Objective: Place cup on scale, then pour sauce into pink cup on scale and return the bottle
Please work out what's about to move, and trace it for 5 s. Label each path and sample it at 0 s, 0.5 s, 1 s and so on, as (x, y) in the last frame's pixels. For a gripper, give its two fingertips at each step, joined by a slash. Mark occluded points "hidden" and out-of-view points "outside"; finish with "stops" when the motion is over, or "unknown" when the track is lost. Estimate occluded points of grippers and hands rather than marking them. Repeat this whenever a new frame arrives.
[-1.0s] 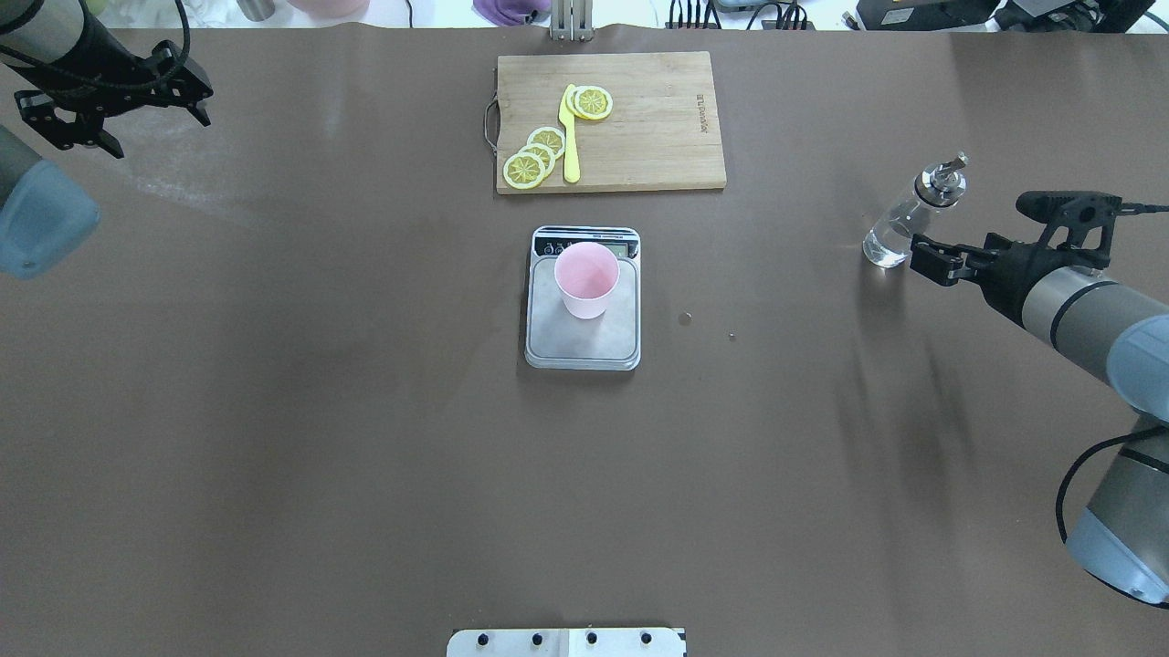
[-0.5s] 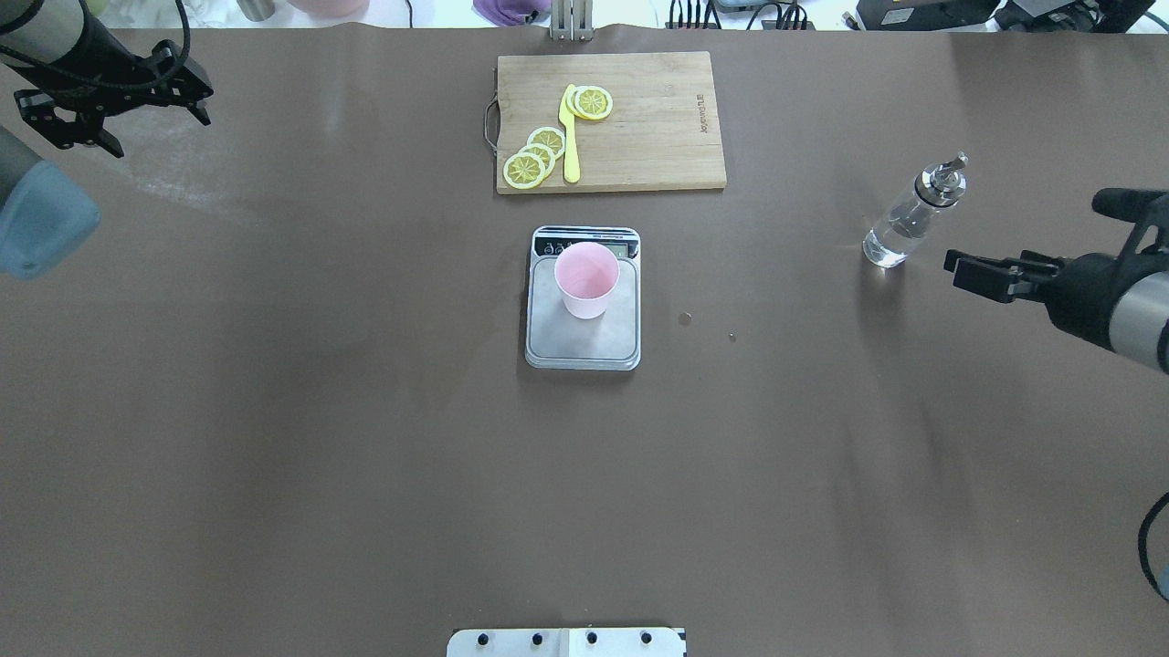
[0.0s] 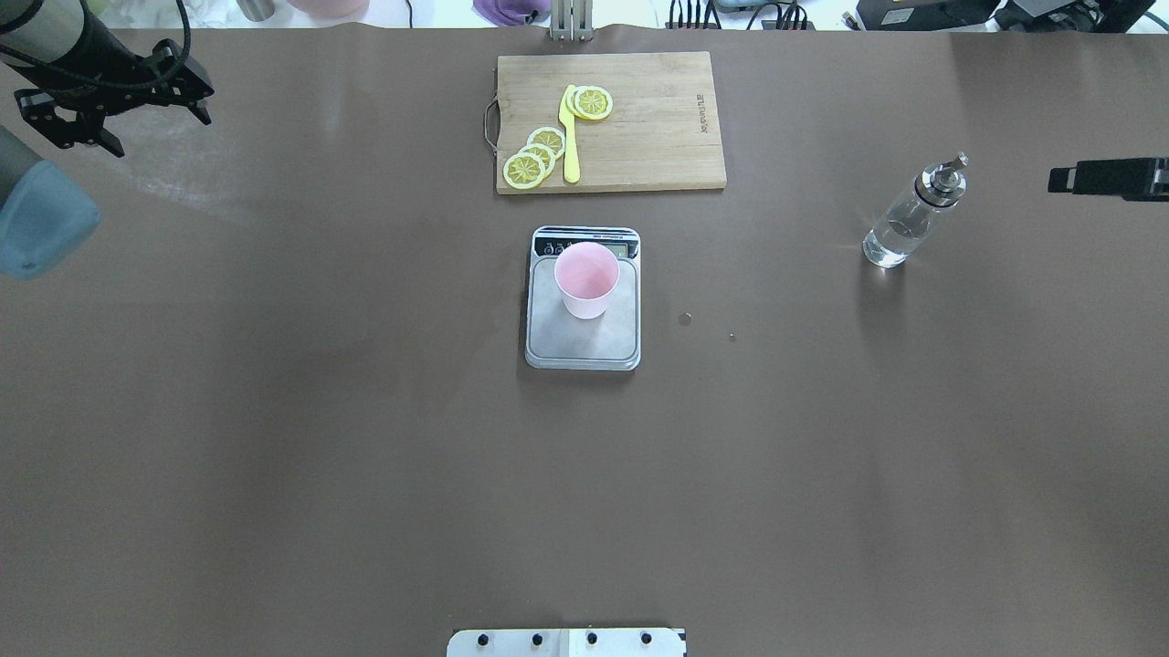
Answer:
robot's left gripper: (121, 147)/(202, 118) (127, 133)/(209, 107) outside/(73, 43) outside outside outside outside outside stops
robot's right gripper: (1053, 178)/(1128, 182) (1131, 125)/outside outside outside outside outside outside outside outside stops

